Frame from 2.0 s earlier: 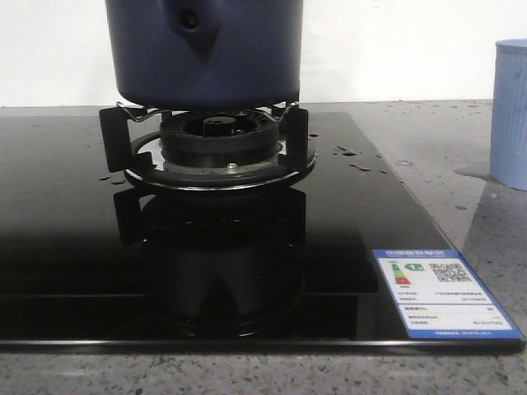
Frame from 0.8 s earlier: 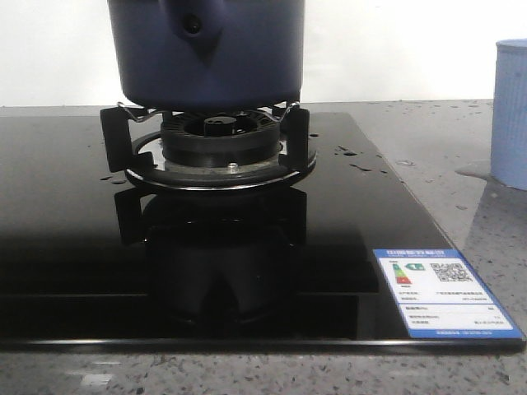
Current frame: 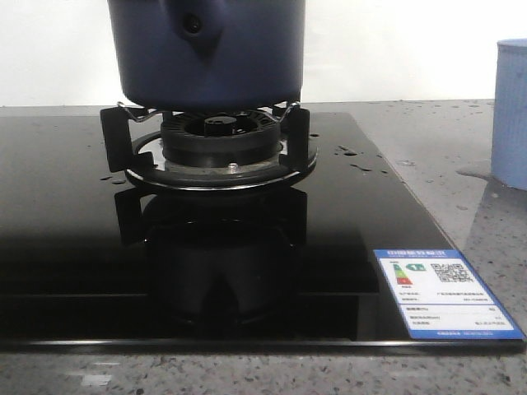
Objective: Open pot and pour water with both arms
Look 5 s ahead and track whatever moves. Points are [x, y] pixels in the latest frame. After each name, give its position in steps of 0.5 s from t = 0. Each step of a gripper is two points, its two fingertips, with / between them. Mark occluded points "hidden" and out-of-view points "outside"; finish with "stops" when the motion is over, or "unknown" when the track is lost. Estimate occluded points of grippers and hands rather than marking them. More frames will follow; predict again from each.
light blue ribbed cup: [512, 115] [512, 115] [512, 115] [513, 113] [507, 29] hidden hidden hidden hidden hidden hidden
right black gripper: outside [499, 72]/[517, 69] [488, 94]/[511, 86] [489, 98]/[510, 89] outside outside outside outside outside outside outside

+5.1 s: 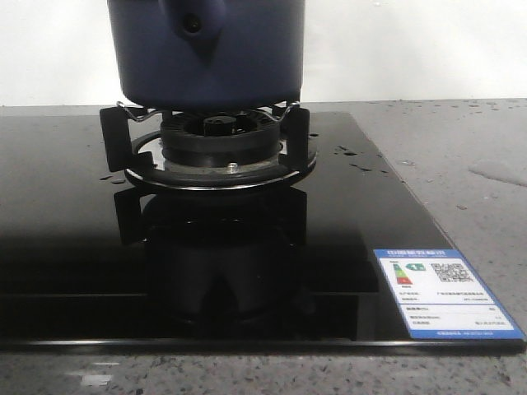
light blue ribbed cup: hidden hidden hidden hidden [520, 77] [520, 115] [520, 122] hidden [521, 71] [514, 90] [508, 108]
right black gripper: outside outside outside outside [512, 66]/[524, 63] [507, 116]/[522, 107] [514, 90]/[525, 86] outside [510, 17]/[523, 15] [500, 30]/[516, 30] [491, 43]/[510, 46]

